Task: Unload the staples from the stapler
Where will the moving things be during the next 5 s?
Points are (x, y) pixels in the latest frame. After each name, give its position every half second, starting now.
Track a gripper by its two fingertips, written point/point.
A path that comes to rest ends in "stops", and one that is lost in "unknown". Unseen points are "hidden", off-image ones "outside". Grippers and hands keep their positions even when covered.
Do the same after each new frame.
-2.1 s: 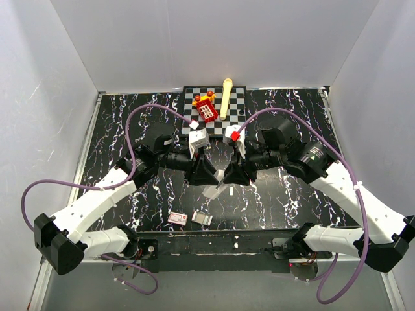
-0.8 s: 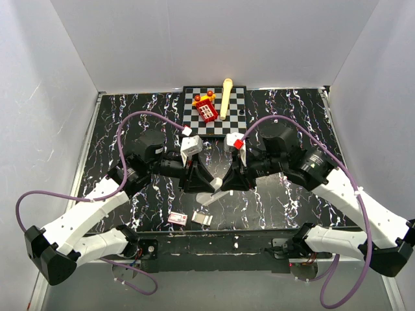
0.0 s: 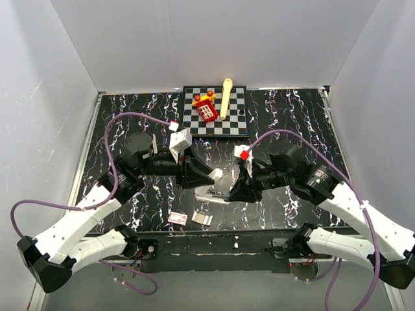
white stapler: (211, 189) (213, 178) (213, 170) (213, 164) (215, 163) (213, 165) (214, 161) (213, 156) (208, 150) (209, 154) (212, 161)
robot's left gripper: (214, 174)/(215, 179) (215, 166)/(216, 171) (214, 157)/(217, 161) (214, 151)/(218, 154) (217, 148)/(221, 149) (221, 142)/(225, 143) (223, 141)/(227, 142) (220, 140)/(224, 142) (212, 137)/(216, 139) (213, 141)/(216, 143) (217, 149)/(219, 152)
robot's right gripper: (228, 199)/(228, 195) (232, 180)/(235, 173) (226, 160)/(226, 160) (217, 162)/(217, 162) (214, 167)/(214, 167) (210, 174)/(210, 174) (212, 171)/(212, 171) (219, 169)/(219, 169) (229, 164)/(229, 164) (220, 170)/(220, 170) (220, 166)/(220, 166)

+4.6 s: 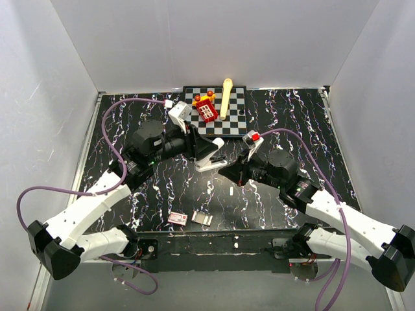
white stapler: (210, 156) (213, 163) (214, 168) (217, 173) (219, 173) (203, 151) (182, 142) (171, 141) (166, 140) stops
robot's left gripper: (214, 143)/(217, 145) (217, 153)/(219, 156) (219, 161)/(220, 165) (221, 165)/(221, 169) (223, 165)/(224, 169) (202, 141)/(207, 143) (176, 132)/(181, 132) (163, 129)/(167, 128) (163, 136)/(168, 135) (159, 134)/(173, 131) (167, 122)/(182, 118)
robot's right gripper: (219, 170)/(219, 170) (221, 166)/(221, 166) (220, 170)/(220, 170) (220, 176)/(220, 176) (232, 173)/(232, 173) (239, 160)/(239, 160) (232, 169)/(232, 169) (226, 173)/(226, 173) (225, 175)/(225, 175) (224, 177)/(227, 175) (225, 184)/(234, 181)

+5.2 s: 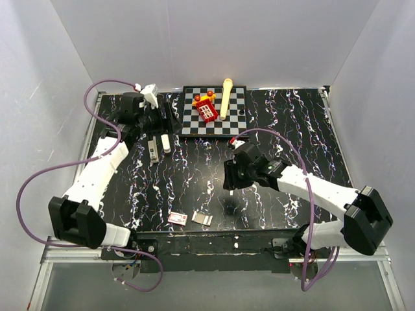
open staple box tray: (202, 218) (202, 218) (202, 218) (202, 218) (202, 218) (201, 216) (201, 211) stops
robot's left gripper: (167, 129)/(181, 127) (164, 149)/(178, 149) (162, 152)/(176, 152) (162, 152)/(176, 152) (162, 152)/(176, 152) (162, 152)/(176, 151) (162, 152)/(176, 151) (162, 152)/(177, 151) (159, 151)/(178, 150) stops
robot's right gripper: (223, 187)/(233, 184) (213, 217)/(218, 215) (200, 229)/(200, 229) (199, 230)/(199, 230) (202, 230)/(202, 230) (204, 226)/(204, 226) (206, 216)/(206, 216) (211, 200)/(217, 198) (231, 191)/(241, 189) (227, 188)/(239, 187) (226, 188)/(237, 187)

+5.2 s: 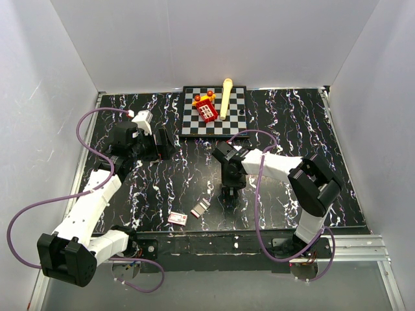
small silver staple strip: (231, 191) (231, 191) (231, 191) (230, 192) (226, 194) (214, 198) (206, 204) (202, 206) (202, 207) hidden hidden
robot's left gripper: (157, 150)/(176, 150) (157, 150)/(176, 150) (157, 150)/(176, 150) (157, 150)/(176, 149) (157, 150)/(176, 150) (147, 147)/(168, 145) (142, 147)/(164, 144) stops
robot's right gripper: (227, 188)/(237, 188) (228, 188)/(236, 188) (227, 189)/(235, 189) (230, 191)/(232, 191) (226, 192)/(228, 192) (211, 196)/(213, 195) (201, 206)/(203, 204) (198, 207)/(200, 206) stops

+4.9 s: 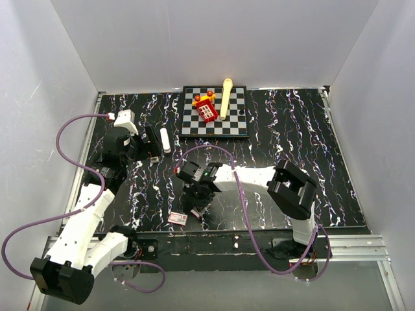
robot's right gripper: (199, 210)/(201, 208) (198, 209)/(201, 207) (195, 211)/(202, 205) (195, 211)/(202, 205) (190, 207)/(197, 201) (201, 185)/(209, 182) (204, 187)/(213, 185) (205, 191)/(214, 189) (207, 191)/(211, 190) (210, 191)/(212, 191) (206, 200)/(207, 199)

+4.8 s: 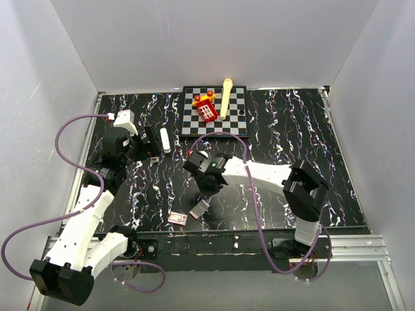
robot's right gripper: (207, 196)/(209, 195) (202, 204)/(203, 203) (199, 207)/(200, 206) (199, 207)/(201, 206) (200, 207)/(202, 205) (201, 207)/(203, 206) (201, 208)/(202, 207) (200, 209)/(203, 206) (200, 209)/(203, 206) (199, 207)/(203, 204) (199, 200)/(204, 196)

